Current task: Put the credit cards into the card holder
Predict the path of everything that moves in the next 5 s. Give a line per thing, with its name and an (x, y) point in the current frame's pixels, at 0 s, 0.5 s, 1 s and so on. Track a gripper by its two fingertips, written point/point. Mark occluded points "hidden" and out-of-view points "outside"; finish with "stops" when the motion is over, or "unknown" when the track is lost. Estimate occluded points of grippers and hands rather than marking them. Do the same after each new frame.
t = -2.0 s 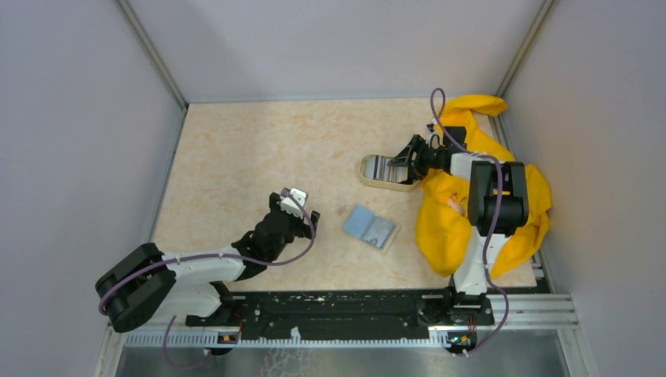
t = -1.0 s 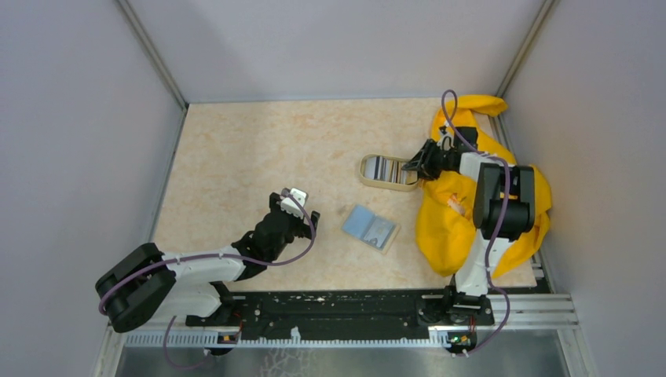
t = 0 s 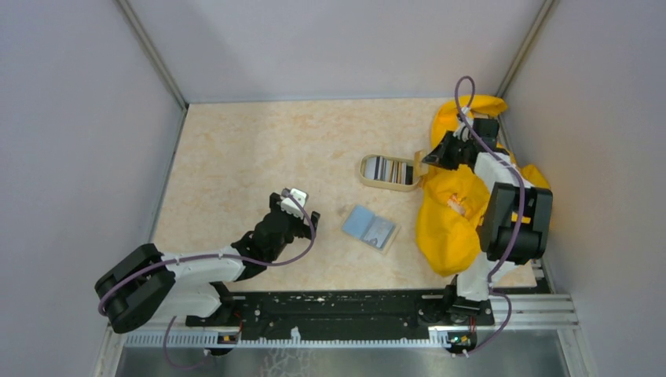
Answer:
gold credit card: (420, 164) (390, 164) (373, 181) (364, 197) (361, 202) (359, 205) (359, 213) (356, 224) (354, 223) (359, 211) (365, 200)
robot's left gripper: (293, 202)/(318, 214) (320, 209)/(338, 224) (341, 215)/(351, 231) (350, 220)/(358, 231) (359, 216)/(365, 226) (364, 216)/(364, 216) (359, 224)/(359, 224) (353, 237)/(353, 237) (351, 238)/(351, 238) (318, 219)/(336, 234) (330, 205)/(348, 213)
robot's right gripper: (424, 160)/(424, 160) (398, 154)/(398, 153) (376, 186)/(376, 186) (367, 195)/(367, 195) (364, 198)/(364, 198) (362, 203)/(362, 202) (365, 209)/(365, 191) (361, 220)/(359, 207) (358, 220)/(358, 220) (365, 202)/(365, 202) (374, 192)/(374, 191)

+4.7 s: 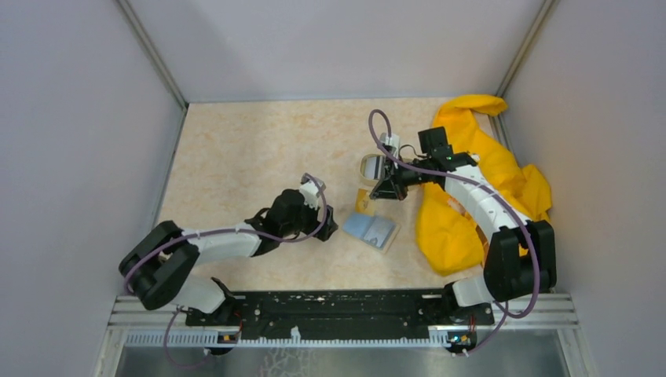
gold credit card: (364, 202) (366, 199) (367, 198) (367, 206) (362, 218) (356, 230) (352, 240) (353, 245) (349, 248) (337, 248) (336, 231)
light blue card holder: (370, 227) (364, 226) (353, 228) (348, 229) stops
robot's left gripper: (316, 215)/(337, 226) (339, 208)/(343, 210) (317, 228)/(317, 228) (315, 233)/(315, 233) (302, 225)/(325, 228) (319, 228)/(332, 245) (340, 229)/(343, 239) (348, 236)/(348, 240) (349, 239)/(349, 239) (330, 244)/(330, 244) (328, 221)/(328, 221)
robot's right gripper: (370, 196)/(370, 195) (374, 191)/(374, 191) (374, 191)/(374, 191) (373, 199)/(373, 199) (365, 211)/(365, 211) (358, 224)/(358, 224) (353, 232)/(353, 232) (353, 234)/(353, 234) (352, 238)/(352, 238) (362, 214)/(365, 202) (364, 216)/(366, 210)

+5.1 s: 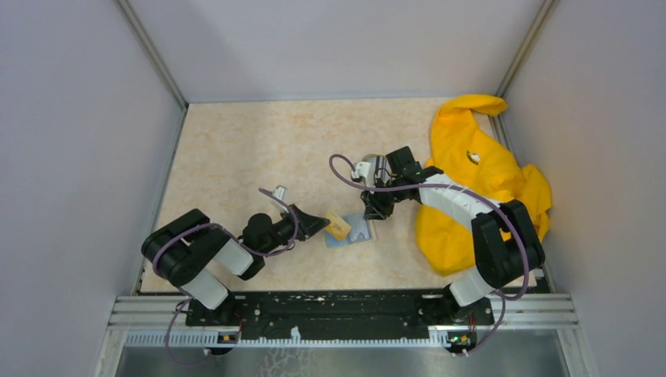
gold credit card: (336, 227) (337, 229) (337, 231) (341, 230) (343, 230) (345, 230) (348, 231) (349, 231) (351, 231) (354, 230) hidden
robot's left gripper: (329, 220)/(329, 220) (330, 223)/(330, 223) (329, 225)/(329, 225) (331, 225)/(331, 225) (337, 221)/(337, 221) (338, 223)/(338, 223) (342, 224)/(342, 224) (343, 223)/(343, 223) stops
robot's right gripper: (364, 218)/(365, 213) (366, 226)/(367, 222) (366, 225)/(367, 221) (366, 226)/(367, 222) (366, 226)/(367, 222) (366, 226)/(367, 222) (366, 228)/(368, 224) (366, 227)/(367, 223) (365, 225)/(367, 221) (345, 224)/(345, 219) (331, 237)/(331, 235)

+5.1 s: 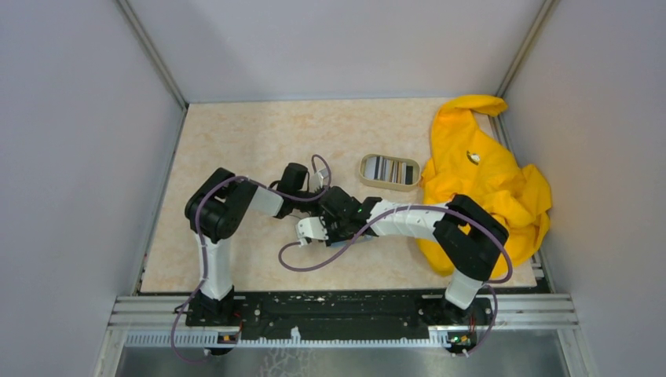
robot's left gripper: (345, 222)/(347, 221) (345, 223)/(347, 221) (345, 222)/(348, 220) (342, 218)/(347, 216) (324, 199)/(332, 202) (286, 201)/(308, 207) (281, 203)/(302, 210) stops
robot's right gripper: (334, 233)/(333, 232) (338, 228)/(338, 226) (347, 225)/(347, 224) (351, 227)/(350, 225) (369, 193)/(370, 186) (382, 161)/(401, 145) (390, 162)/(411, 162) (390, 162)/(409, 168) (386, 161)/(405, 170) (382, 163)/(394, 171) (377, 165)/(389, 174)

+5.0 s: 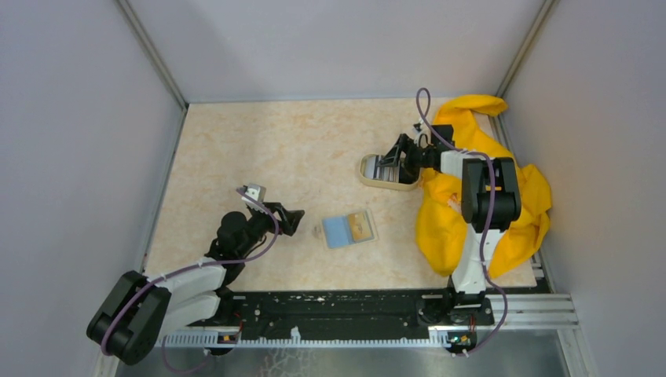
silver credit card: hidden hidden (402, 172) (405, 172) (410, 171) (411, 161) (383, 167) (362, 187) (359, 198) (356, 201) (348, 217)
robot's left gripper: (281, 204)/(303, 211) (282, 204)/(303, 211) (282, 204)/(303, 211) (282, 204)/(303, 211) (282, 204)/(303, 211) (285, 204)/(305, 210) (310, 208)/(319, 218) (342, 211)/(348, 225) (358, 204)/(362, 214) (362, 210)/(362, 210) (349, 227)/(349, 227)
robot's right gripper: (377, 165)/(388, 174) (379, 166)/(390, 174) (387, 163)/(396, 171) (395, 168)/(400, 172) (407, 171)/(408, 171) (413, 162)/(413, 162) (380, 165)/(380, 165) (362, 197)/(362, 196) (357, 200)/(357, 200) (355, 202)/(355, 201) (358, 215)/(356, 192)

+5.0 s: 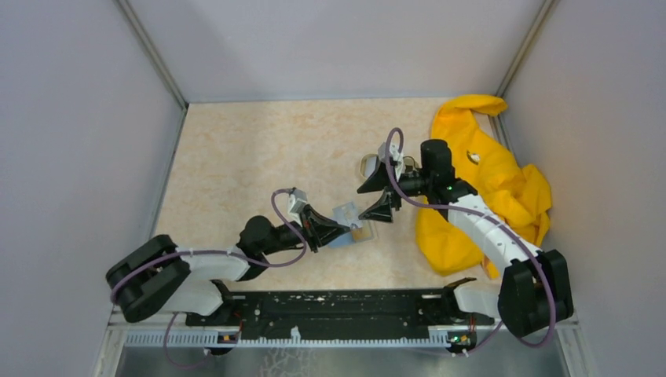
silver credit card: (348, 217) (337, 228) (338, 232) (340, 234) (342, 230) (350, 216) (354, 221) (355, 222) (355, 229) (352, 231) (349, 232)
robot's left gripper: (349, 228)/(349, 228) (335, 239)/(335, 239) (337, 248)/(337, 248) (341, 246)/(341, 246) (337, 239)/(341, 248) (315, 235)/(332, 239) (316, 230)/(329, 230) (318, 230)/(325, 230) (320, 231)/(325, 230) stops
robot's right gripper: (358, 215)/(357, 192) (362, 227)/(358, 199) (352, 235)/(348, 213) (347, 232)/(346, 225) (343, 227)/(343, 227) (354, 211)/(354, 211) (358, 215)/(358, 215) (359, 215)/(359, 215) (359, 223)/(359, 223) (356, 223)/(356, 223) (357, 219)/(357, 219)

